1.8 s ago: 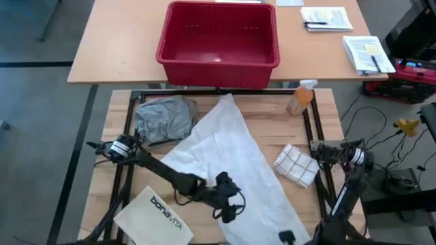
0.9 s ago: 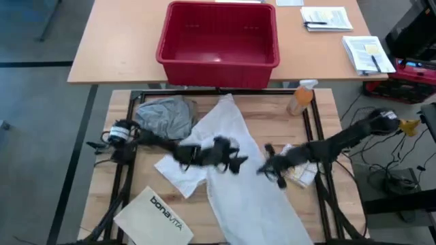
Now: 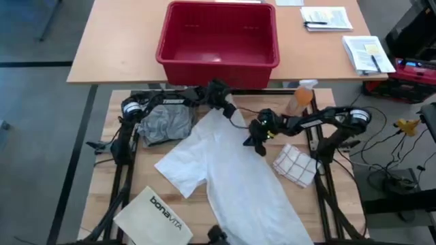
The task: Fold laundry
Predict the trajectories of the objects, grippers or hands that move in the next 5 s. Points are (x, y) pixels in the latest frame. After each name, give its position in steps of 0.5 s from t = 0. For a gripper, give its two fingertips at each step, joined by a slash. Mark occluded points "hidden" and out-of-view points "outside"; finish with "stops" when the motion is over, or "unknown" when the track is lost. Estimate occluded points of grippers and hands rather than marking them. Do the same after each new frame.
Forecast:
red plastic bin: (218, 44) (218, 44) (218, 44) (218, 44) (218, 44) (218, 44) (218, 44) (218, 44) (219, 46) (221, 48) (226, 53)
checked white towel: (296, 165) (296, 165) (296, 165) (296, 165) (296, 165) (297, 167) (297, 168) (297, 169) (296, 168) (294, 167) (295, 157)
left gripper: (232, 111)/(230, 99) (230, 110)/(229, 100) (227, 110)/(227, 101) (224, 111)/(225, 103) (221, 111)/(222, 105) (221, 110)/(222, 105) (220, 110)/(221, 105) (220, 110)/(221, 105) (219, 111)/(220, 106) (218, 112)/(220, 107) (222, 118)/(224, 113)
right gripper: (243, 145)/(245, 142) (245, 143)/(248, 141) (247, 142)/(249, 140) (249, 141)/(251, 139) (251, 140)/(253, 138) (258, 153)/(260, 150) (266, 166)/(266, 163) (274, 179)/(273, 175) (276, 179)/(275, 175) (278, 180)/(278, 175) (281, 168)/(280, 163)

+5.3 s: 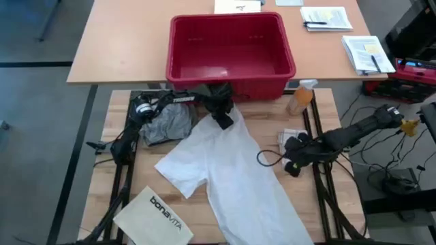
red plastic bin: (231, 56) (233, 56) (235, 56) (234, 56) (228, 49) (222, 43) stops
left gripper: (227, 122)/(229, 117) (224, 95)/(222, 84) (225, 76)/(222, 69) (223, 91)/(224, 87) (214, 100)/(216, 93) (213, 102)/(216, 97) (223, 132)/(223, 129) (225, 170)/(222, 165) (215, 196)/(212, 185) (198, 192)/(195, 181) (180, 188)/(177, 176)
right gripper: (284, 158)/(283, 154) (280, 158)/(280, 154) (268, 135)/(268, 132) (254, 107)/(253, 103) (240, 95)/(239, 90) (238, 101)/(237, 97) (258, 143)/(257, 135) (282, 188)/(281, 176) (300, 213)/(298, 200) (297, 216)/(296, 203) (295, 219)/(294, 207)

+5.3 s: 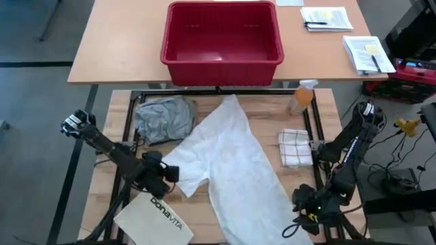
white t-shirt: (236, 174) (236, 174) (236, 174) (238, 174) (240, 174) (245, 174) (250, 175) stops
left gripper: (170, 185)/(167, 174) (167, 174)/(165, 165) (166, 171)/(166, 167) (171, 171)/(170, 167) (181, 171)/(181, 168) (194, 161)/(193, 158) (222, 143)/(221, 139) (230, 140)/(229, 135) (232, 134)/(228, 124) (205, 162)/(208, 154) (203, 166)/(206, 161)
right gripper: (294, 220)/(292, 210) (294, 221)/(293, 210) (292, 223)/(291, 212) (290, 222)/(289, 211) (288, 222)/(287, 211) (275, 212)/(275, 204) (273, 212)/(273, 205) (269, 212)/(270, 201) (267, 209)/(267, 195) (236, 166)/(238, 155) (234, 153)/(236, 148)

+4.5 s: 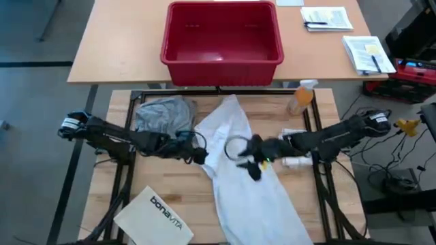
left gripper: (205, 162)/(208, 154) (203, 166)/(206, 161) (210, 167)/(212, 162) (217, 167)/(218, 164) (222, 164)/(223, 161) (229, 160)/(229, 157) (233, 159)/(233, 157) (227, 157)/(228, 155) (214, 157)/(215, 153) stops
right gripper: (236, 166)/(238, 155) (234, 153)/(236, 148) (235, 156)/(237, 151) (236, 158)/(238, 154) (236, 160)/(238, 156) (240, 158)/(242, 154) (244, 153)/(245, 150) (240, 154)/(241, 149) (229, 155)/(231, 149) (230, 168)/(232, 164) (236, 169)/(238, 165)

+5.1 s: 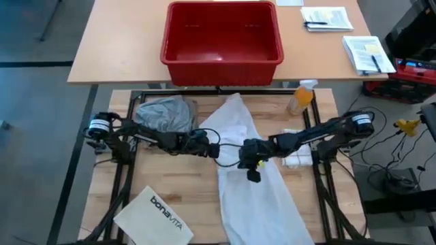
left gripper: (215, 155)/(215, 150) (221, 154)/(222, 149) (220, 154)/(222, 150) (220, 155)/(222, 151) (219, 156)/(221, 152) (215, 157)/(218, 153) (214, 156)/(217, 152) (213, 154)/(216, 149) (225, 171)/(222, 159) (254, 227)/(252, 206) (255, 242)/(257, 226)
right gripper: (238, 168)/(239, 165) (230, 170)/(231, 167) (226, 169)/(227, 166) (223, 168)/(224, 165) (220, 169)/(221, 166) (220, 181)/(221, 178) (224, 186)/(225, 183) (245, 185)/(246, 183) (282, 222)/(279, 214) (290, 242)/(284, 234) (289, 244)/(283, 238)

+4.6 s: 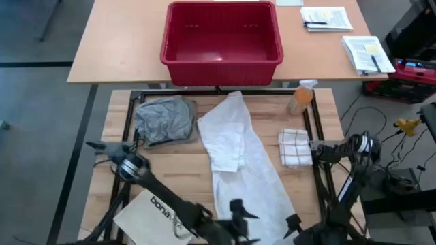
white t-shirt: (250, 173) (250, 173) (250, 173) (249, 173) (247, 176) (242, 176) (240, 175) (241, 175) (240, 169) (237, 160) (235, 151)
left gripper: (261, 240)/(260, 218) (254, 243)/(256, 228) (249, 243)/(253, 234) (250, 242)/(252, 235) (254, 242)/(255, 239) (249, 236)/(250, 233) (250, 227)/(250, 223) (251, 224)/(250, 221) (246, 208)/(245, 205) (239, 179)/(238, 176) (232, 149)/(232, 147)
right gripper: (290, 244)/(283, 238) (288, 244)/(283, 238) (288, 244)/(283, 237) (288, 244)/(285, 238) (292, 244)/(292, 244) (280, 235)/(278, 232) (270, 218)/(269, 214) (269, 209)/(268, 206) (266, 192)/(265, 189) (259, 163)/(259, 160) (252, 135)/(253, 132)

